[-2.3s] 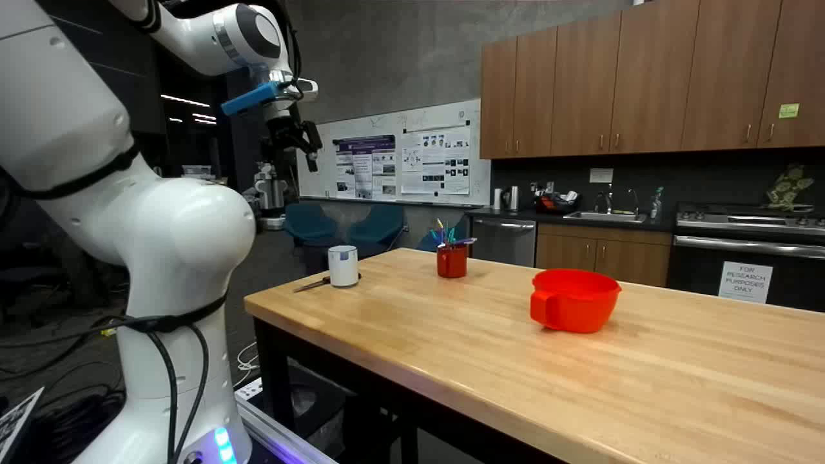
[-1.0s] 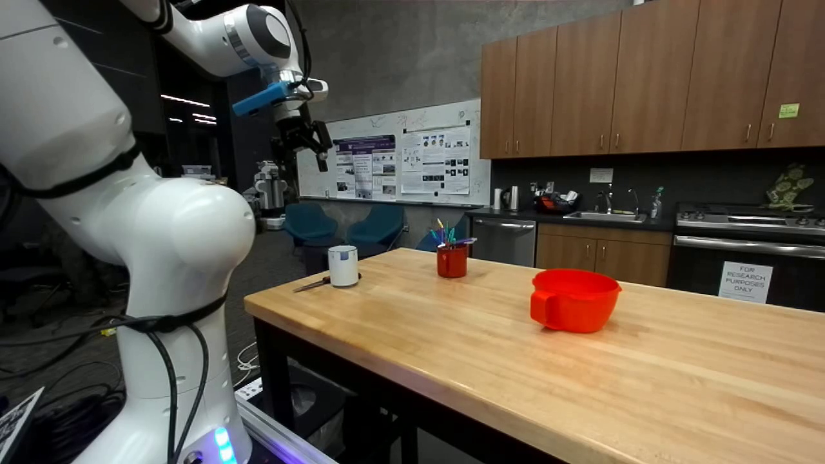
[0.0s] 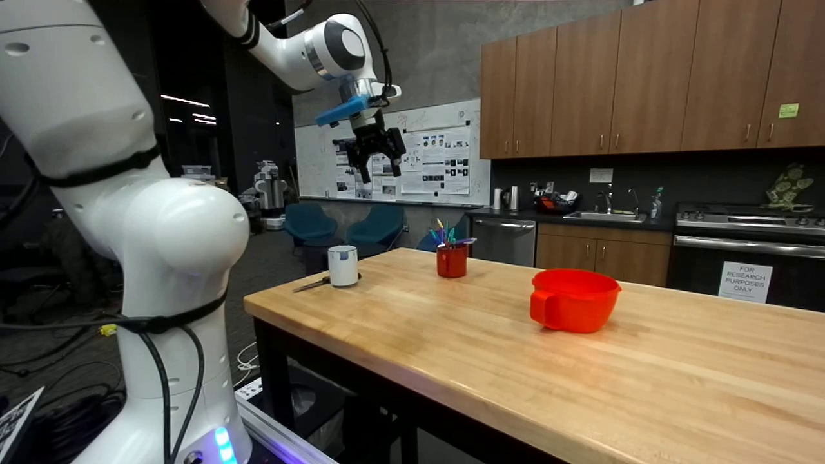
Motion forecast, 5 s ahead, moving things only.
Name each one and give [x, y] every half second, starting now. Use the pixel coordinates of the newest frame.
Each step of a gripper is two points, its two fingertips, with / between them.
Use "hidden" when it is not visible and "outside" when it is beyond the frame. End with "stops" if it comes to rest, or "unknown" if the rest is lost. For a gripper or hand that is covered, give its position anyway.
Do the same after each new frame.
gripper: [398, 178]/[369, 184] [436, 182]/[408, 187] [460, 193]/[431, 197] [463, 194]/[434, 198] [464, 197]/[436, 201] [484, 216]/[456, 219] [492, 227]/[464, 229] [491, 239]/[463, 240] [489, 250]/[462, 250] [483, 258]/[464, 257] [471, 258]/[467, 258]

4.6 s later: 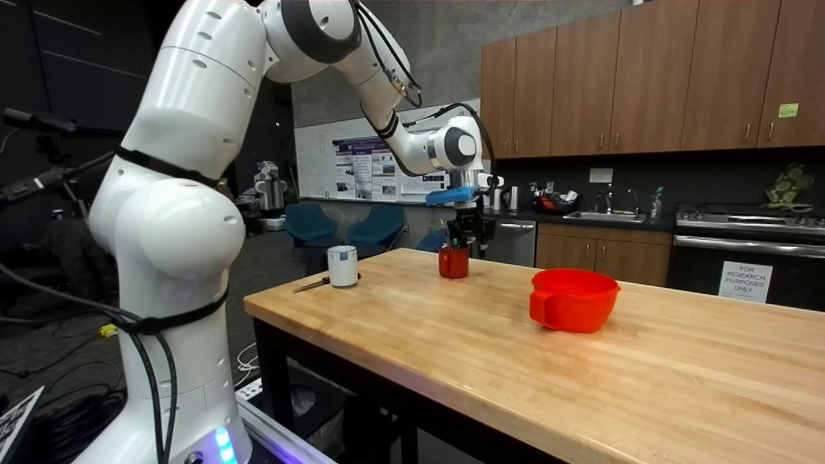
red mug: [454, 262] [455, 262] [456, 257] [467, 239] [486, 209] [515, 195] [544, 192] [567, 200] [590, 208] stops
blue-capped marker: [447, 251] [450, 251] [451, 246] [459, 227] [477, 199] [506, 184] [534, 181] [555, 189] [576, 197] stops
purple pen: [449, 251] [451, 251] [452, 247] [460, 229] [478, 200] [507, 185] [536, 182] [557, 190] [579, 198] stops
red pen: [451, 251] [454, 251] [455, 247] [465, 229] [485, 198] [513, 182] [541, 179] [562, 184] [584, 189] stops
green-capped marker: [454, 251] [455, 251] [456, 247] [468, 229] [488, 199] [517, 184] [545, 182] [569, 187] [592, 193] stops
gripper: [481, 258]/[465, 257] [469, 258]/[466, 258] [468, 253]/[465, 252] [477, 235]/[475, 235] [496, 205]/[494, 205] [529, 184]/[527, 184] [563, 182]/[560, 182] [593, 185]/[590, 186] [609, 199]/[605, 199] stops

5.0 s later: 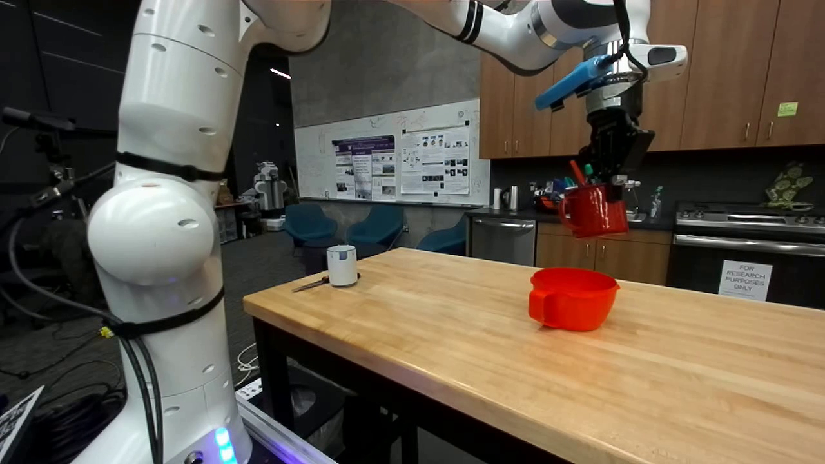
red mug: [594, 211] [594, 213] [593, 214] [593, 214] [599, 217] [629, 225] [670, 238] [676, 263] [649, 283] [630, 268] [611, 254]
blue-capped marker: [580, 200] [580, 201] [579, 202] [579, 202] [584, 205] [610, 215] [643, 231] [644, 258] [615, 275] [598, 263] [581, 250]
purple pen: [583, 201] [583, 202] [581, 204] [581, 204] [587, 207] [612, 217] [646, 232] [647, 258] [619, 275] [602, 263] [585, 250]
red pen: [589, 193] [589, 195] [588, 196] [588, 196] [593, 198] [618, 207] [648, 220] [649, 245] [620, 265] [603, 255] [585, 245]
green-capped marker: [596, 197] [595, 199] [594, 200] [594, 200] [600, 202] [625, 211] [659, 224] [662, 247] [633, 265] [614, 254] [594, 244]
gripper: [613, 202]/[609, 203] [612, 204]/[608, 204] [612, 205]/[608, 206] [612, 205]/[608, 206] [613, 207]/[609, 208] [647, 213]/[642, 214] [698, 217]/[693, 219] [702, 249]/[696, 251] [663, 265]/[657, 267] [629, 246]/[625, 248] [622, 232]/[618, 235]

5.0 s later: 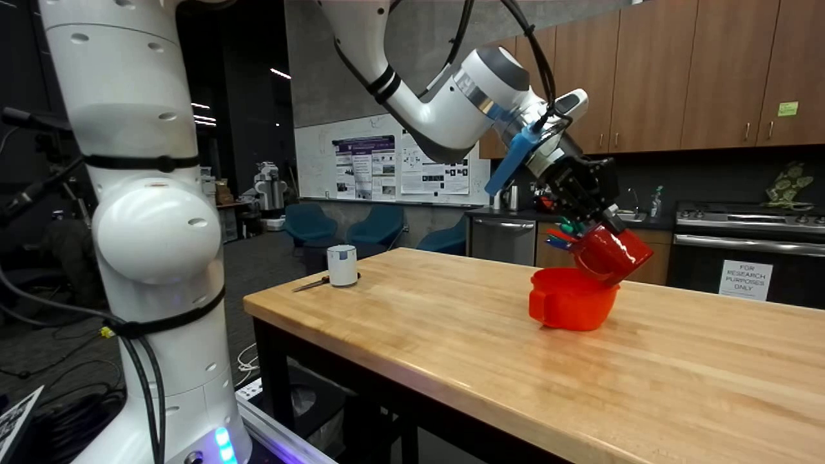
red mug: [611, 254] [603, 251] [594, 249] [603, 245] [612, 241] [625, 239] [655, 242] [672, 246] [661, 253] [649, 259] [634, 254]
blue-capped marker: [581, 250] [572, 249] [563, 249] [572, 246] [581, 243] [593, 242] [618, 247] [632, 253] [620, 261] [604, 271] [578, 296]
purple pen: [585, 250] [576, 249] [567, 249] [576, 246] [585, 243] [597, 242] [622, 246] [635, 252] [623, 260] [605, 269] [575, 314]
red pen: [585, 245] [574, 245] [563, 245] [570, 242] [576, 239] [586, 238] [612, 240] [626, 245] [618, 254] [604, 264] [555, 297]
green-capped marker: [594, 244] [584, 242] [574, 241] [581, 238] [588, 235] [600, 234] [627, 237] [641, 241] [631, 251] [617, 260] [587, 274]
gripper: [622, 232]/[618, 235] [616, 227]/[612, 230] [598, 229]/[595, 231] [587, 225]/[584, 227] [601, 216]/[599, 218] [620, 217]/[619, 219] [658, 212]/[656, 215] [674, 223]/[672, 226] [667, 235]/[664, 239] [645, 233]/[643, 237] [632, 229]/[631, 233]

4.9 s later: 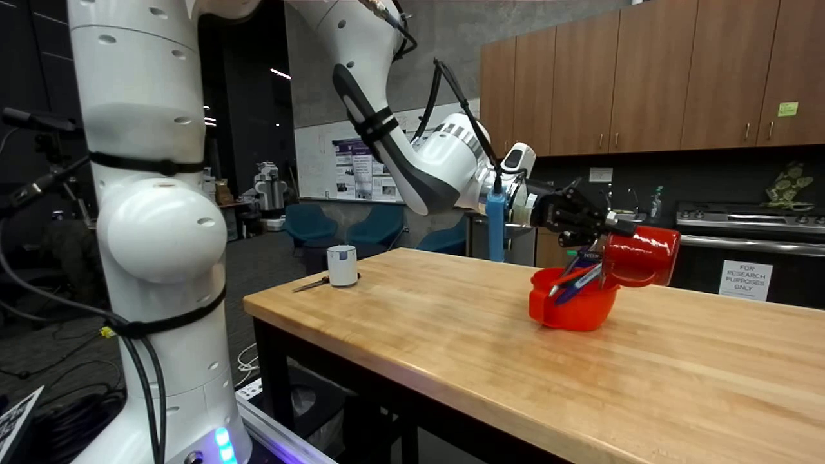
red mug: [639, 256] [620, 247] [587, 252] [552, 257] [518, 263] [480, 250] [449, 250] [398, 272] [347, 294] [319, 289] [304, 277]
red bowl with handle: [574, 300] [571, 299] [567, 297] [563, 294] [558, 291] [527, 302] stops
blue-capped marker: [579, 282] [575, 335] [574, 340] [573, 341] [572, 342] [554, 349] stops
purple pen: [575, 278] [576, 414] [577, 424] stops
red pen: [579, 275] [489, 360] hidden hidden hidden hidden hidden hidden hidden hidden hidden
green-capped marker: [594, 268] [568, 290] [561, 291] [556, 291] [550, 291] [510, 291] stops
gripper: [636, 231]/[634, 235] [613, 224]/[612, 228] [574, 217]/[573, 220] [559, 214]/[558, 217] [517, 244]/[515, 247] [483, 231]/[481, 233] [457, 235]/[454, 237] [412, 263]/[409, 264] [365, 283]/[361, 283] [336, 282]/[332, 282] [328, 272]/[324, 271]

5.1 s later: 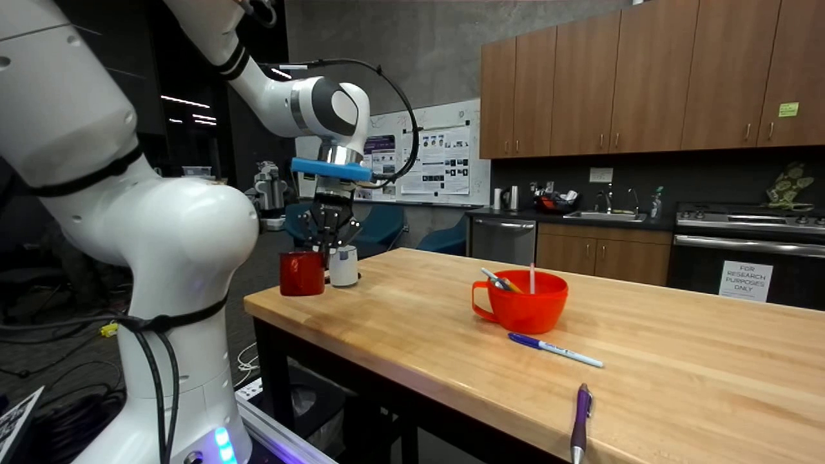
red mug: [302, 273] [308, 261] [313, 251] [319, 254] [349, 261] [352, 281] [329, 288] [312, 282] [304, 276] stops
white mug: [343, 266] [343, 266] [343, 266] [353, 263] [360, 262] stops
gripper: [325, 268]/[321, 268] [329, 256]/[325, 256] [332, 245]/[328, 245] [336, 243]/[333, 244] [368, 241]/[365, 243] [369, 269]/[365, 271] [345, 276]/[342, 277] [332, 274]/[328, 275] [323, 268]/[320, 268] stops

